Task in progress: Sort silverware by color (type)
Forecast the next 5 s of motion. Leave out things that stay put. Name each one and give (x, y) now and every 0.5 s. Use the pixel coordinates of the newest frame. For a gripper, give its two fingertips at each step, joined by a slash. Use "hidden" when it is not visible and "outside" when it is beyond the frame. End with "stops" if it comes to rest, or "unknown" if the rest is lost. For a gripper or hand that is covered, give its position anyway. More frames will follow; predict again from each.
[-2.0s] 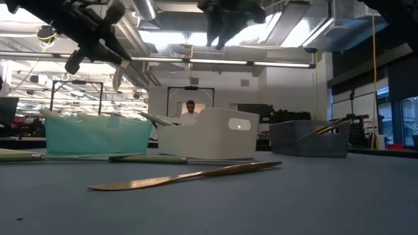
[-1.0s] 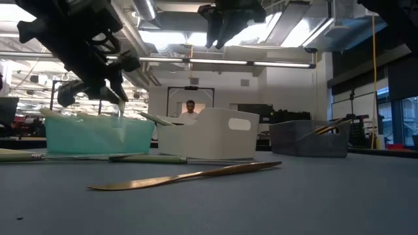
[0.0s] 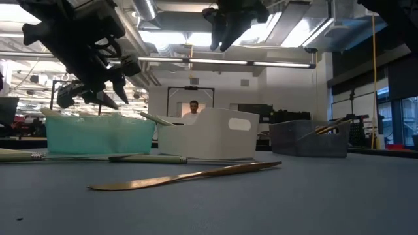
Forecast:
robot's left gripper: (119, 107)/(128, 103) (120, 90)/(128, 86) (138, 62)/(143, 57) (151, 41)/(153, 33) outside (79, 8)/outside (29, 71)/(22, 65) outside outside outside (4, 164)/outside
robot's right gripper: (222, 50)/(214, 50) (237, 53)/(230, 55) (255, 51)/(250, 54) (284, 56)/(283, 58) (294, 58)/(294, 63) (288, 51)/(287, 57) stops

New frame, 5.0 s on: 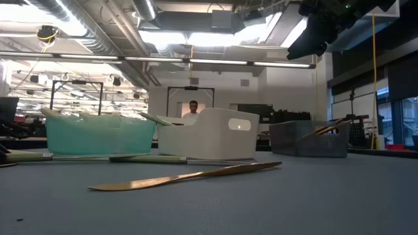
green-handled knife: (66, 157) (67, 157) (68, 156) (69, 154) (68, 131) (78, 98) (109, 74) (135, 78) (158, 91) (175, 106) (179, 120)
robot's left gripper: (4, 164)/outside outside outside (5, 162)/(1, 163) (14, 134)/(10, 132) (48, 96)/(46, 93) (92, 69)/(90, 67) (138, 70)/(135, 69) (152, 87)/(151, 87) (160, 102)/(158, 102) (161, 116)/(159, 116)

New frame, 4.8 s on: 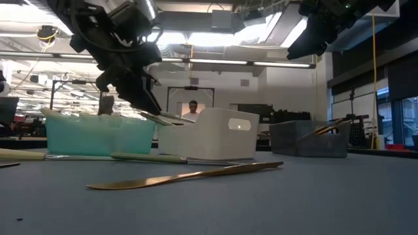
robot's left gripper: (161, 113)/(159, 113) (165, 114)/(162, 114) (171, 109)/(168, 109) (188, 72)/(187, 70) (173, 9)/(171, 2) (125, 38)/(119, 28) (131, 77)/(126, 70) (145, 124)/(143, 122) (154, 145)/(153, 146) (159, 152)/(157, 153) (154, 162)/(151, 164)

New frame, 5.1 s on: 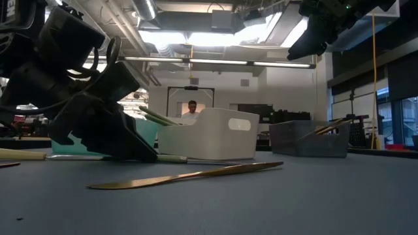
green-handled knife: (180, 160) (182, 159) (184, 159) (189, 139) (184, 130) (163, 154) (159, 159) (159, 159) (159, 159) (166, 158) (165, 157)
robot's left gripper: (154, 163)/(151, 164) (148, 170)/(145, 173) (147, 171)/(146, 173) (153, 153)/(151, 153) (168, 83)/(166, 79) (172, 50)/(171, 47) (164, 83)/(163, 80) (144, 129)/(142, 125) (154, 145)/(150, 142) (150, 156)/(148, 157) (146, 162)/(141, 164)

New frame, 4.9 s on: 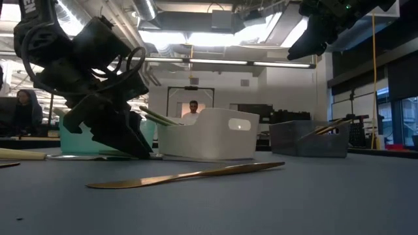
robot's left gripper: (146, 162)/(142, 164) (140, 166)/(134, 168) (138, 167)/(133, 169) (144, 148)/(140, 148) (124, 125)/(120, 120) (126, 128)/(121, 126) (127, 153)/(122, 153) (125, 163)/(120, 164) (123, 165)/(119, 166) (121, 167)/(118, 168) (120, 167)/(119, 168)

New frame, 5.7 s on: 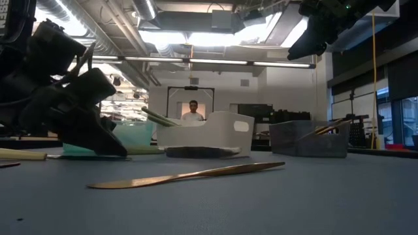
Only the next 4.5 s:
green-handled knife: (171, 151) (199, 101) (205, 82) (197, 84) (188, 86) (182, 115) (182, 125) stops
robot's left gripper: (126, 154)/(125, 153) (156, 116)/(154, 115) (172, 75)/(171, 73) (172, 73)/(172, 72) (167, 80)/(166, 80) (163, 112)/(162, 112) (168, 117)/(167, 118) (169, 117)/(167, 119) (180, 101)/(179, 102) (173, 57)/(172, 55)
robot's right gripper: (289, 53)/(288, 58) (289, 53)/(288, 58) (289, 53)/(288, 58) (289, 52)/(288, 58) (289, 52)/(288, 58) (289, 52)/(288, 58) (289, 52)/(288, 58) (289, 51)/(288, 57) (287, 57)/(282, 67) (265, 34)/(257, 47)

